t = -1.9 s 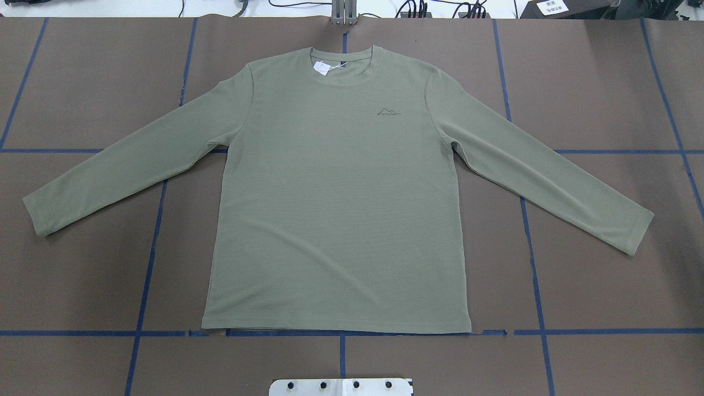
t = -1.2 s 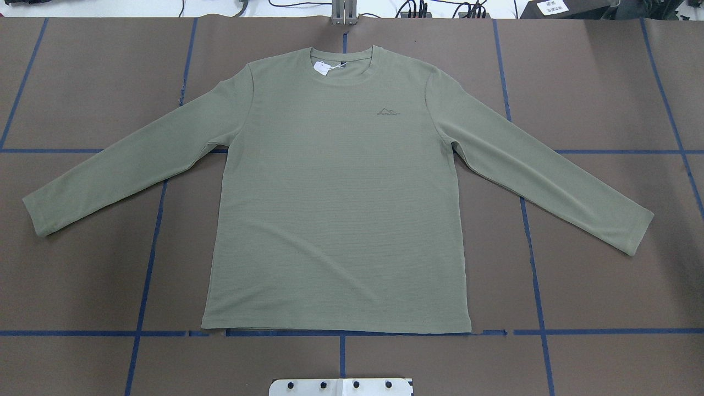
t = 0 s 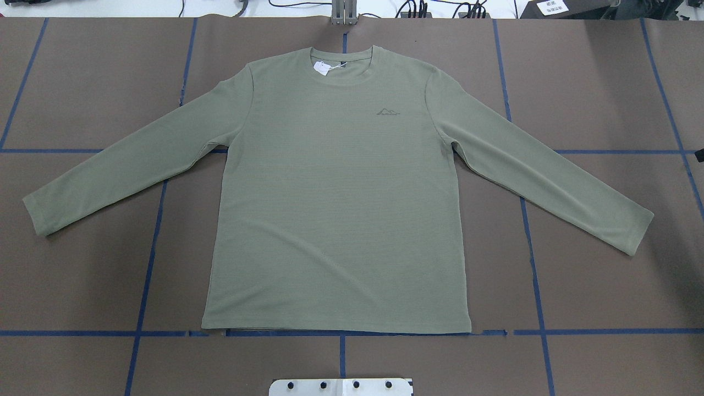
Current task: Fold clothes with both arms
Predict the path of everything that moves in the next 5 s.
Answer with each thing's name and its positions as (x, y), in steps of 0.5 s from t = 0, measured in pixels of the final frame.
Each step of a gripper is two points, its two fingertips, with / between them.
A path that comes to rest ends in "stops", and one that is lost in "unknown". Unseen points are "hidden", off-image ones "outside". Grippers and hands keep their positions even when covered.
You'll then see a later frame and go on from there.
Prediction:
green long-sleeve shirt: (339, 187) (339, 187) (339, 187) (339, 187) (339, 187) (338, 187) (336, 187) (328, 187) (316, 189) stops
robot's right gripper: (697, 159)/outside (644, 179)/(680, 178) (624, 197)/(658, 200) (632, 208)/(660, 212) (639, 213)/(651, 215) (640, 213)/(641, 214) (603, 185)/(604, 186) (488, 121)/(489, 122) (329, 76)/(330, 76) (234, 93)/(235, 94) (211, 104)/(224, 111)

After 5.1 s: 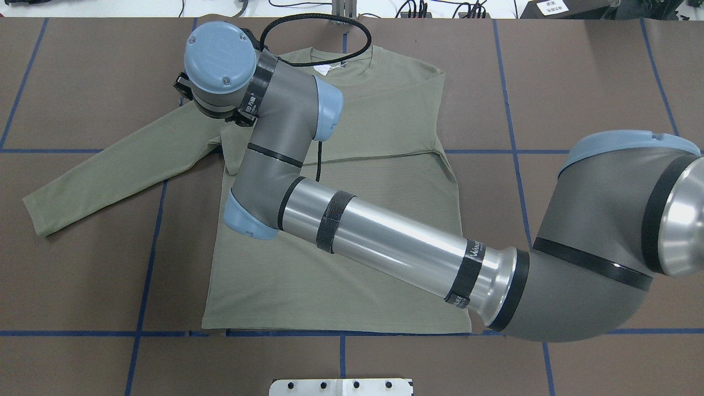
green long-sleeve shirt: (311, 190) (311, 190) (311, 190) (311, 190) (311, 190) (311, 190) (313, 190) (314, 190) (329, 191) (338, 194) (339, 195)
robot's left gripper: outside outside/(24, 149) (5, 183)/(37, 182) (12, 193)/(40, 193) (15, 200)/(42, 200) (23, 201)/(41, 201) (39, 196)/(40, 196) (72, 173)/(73, 173) (197, 117)/(198, 116) (356, 97)/(357, 96) (419, 118)/(425, 112)
robot's right gripper: (205, 105)/(225, 115) (209, 93)/(253, 117) (339, 83)/(380, 110) (422, 79)/(463, 105) (426, 80)/(467, 105) (425, 83)/(465, 107) (424, 83)/(465, 108) (442, 84)/(482, 109) (485, 91)/(526, 112) (555, 89)/(596, 104) (596, 89)/(638, 102)

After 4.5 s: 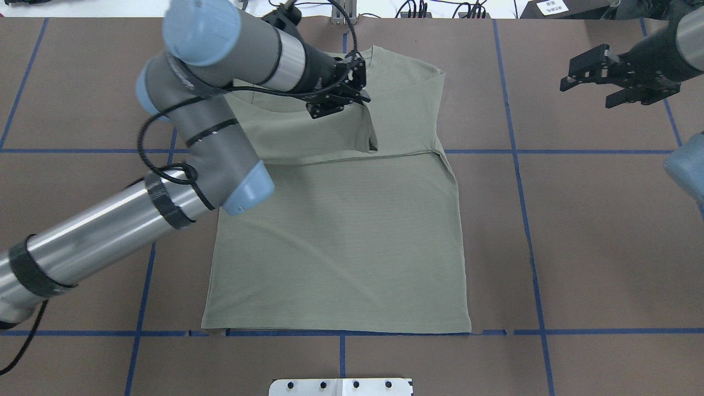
robot's left gripper: (367, 100)/(368, 99) (418, 119)/(427, 111) (398, 132)/(426, 106) (327, 170)/(356, 147) (260, 188)/(290, 176) (246, 195)/(275, 185) (243, 197)/(273, 186) (241, 197)/(271, 187) (241, 198)/(271, 187) (239, 199)/(268, 187) (216, 250)/(248, 236)
robot's right gripper: (562, 88)/(604, 103) (597, 89)/(639, 102) (597, 90)/(639, 104) (534, 137)/(576, 155) (455, 225)/(494, 248) (444, 295)/(480, 321) (447, 311)/(480, 336) (452, 313)/(481, 335) (461, 320)/(468, 325) stops

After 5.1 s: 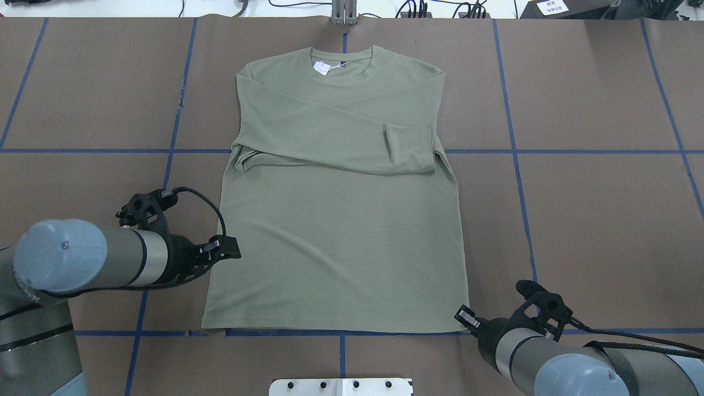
green long-sleeve shirt: (339, 195) (339, 195) (339, 195) (339, 195) (339, 195) (339, 195) (340, 208) (342, 226) (343, 205) (343, 177) (343, 163)
robot's left gripper: (207, 266)/(239, 252) (188, 312)/(220, 298) (191, 325)/(220, 314) (195, 328)/(218, 319) (200, 326)/(213, 321) (206, 323)/(207, 322) (206, 341)/(207, 340) (204, 367)/(205, 366) (206, 329)/(207, 328) (238, 204)/(240, 204) (223, 122)/(224, 121)
robot's right gripper: (466, 320)/(467, 321) (466, 321)/(467, 322) (466, 321)/(467, 322) (467, 320)/(468, 321) (467, 320)/(468, 321) (465, 321)/(466, 321) (464, 336)/(465, 337) (480, 358)/(481, 359) (484, 301)/(485, 302) (466, 199)/(467, 200) (470, 116)/(471, 116)

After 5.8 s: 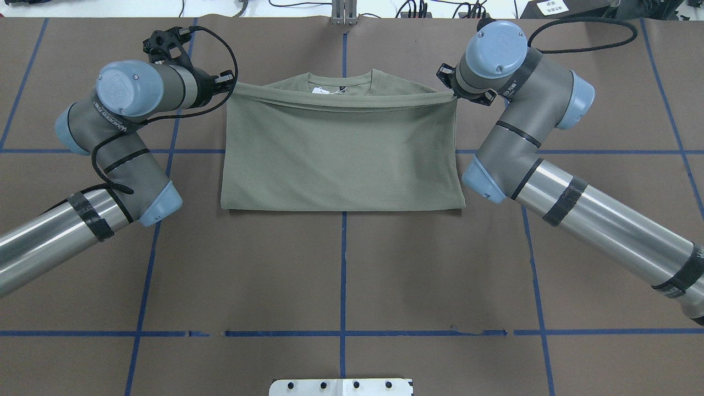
green long-sleeve shirt: (342, 144) (342, 144) (342, 144) (342, 144) (342, 144) (342, 144) (342, 144) (342, 144) (350, 158) (378, 205) (392, 236)
robot's left gripper: (226, 88)/(227, 87) (224, 90)/(228, 88) (221, 89)/(234, 83) (226, 92)/(241, 86) (226, 95)/(242, 88) (227, 94)/(242, 88) (222, 96)/(237, 90) (217, 98)/(232, 92) (217, 96)/(232, 90) (221, 110)/(236, 103) (228, 132)/(245, 122)
robot's right gripper: (457, 93)/(458, 94) (446, 88)/(457, 95) (433, 100)/(465, 119) (439, 154)/(469, 180) (446, 182)/(474, 210) (450, 192)/(475, 217) (451, 199)/(467, 214) (455, 205)/(456, 206) (459, 214)/(460, 214) (467, 312)/(468, 313) outside

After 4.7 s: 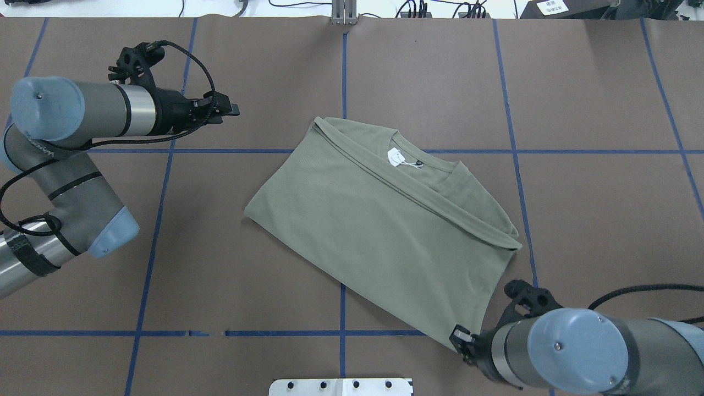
green long-sleeve shirt: (388, 223) (395, 243) (400, 262) (400, 262) (401, 262) (400, 261) (359, 234) (334, 191) (330, 184) stops
robot's left gripper: (223, 118)/(238, 111) (229, 147)/(247, 135) (222, 206)/(242, 192) (251, 236)/(274, 223) (260, 242)/(281, 232) (265, 224)/(268, 223) (246, 153)/(247, 153) (261, 81)/(262, 81) (259, 68)/(274, 61) (244, 91)/(261, 84) (239, 96)/(256, 90)
robot's right gripper: (467, 356)/(468, 357) outside (446, 327)/(486, 362) (455, 240)/(492, 273) (457, 232)/(494, 263) (457, 229)/(493, 260) (455, 228)/(492, 259) (447, 218)/(483, 250) (423, 221)/(459, 252) (388, 260)/(429, 278) (378, 287)/(421, 284)

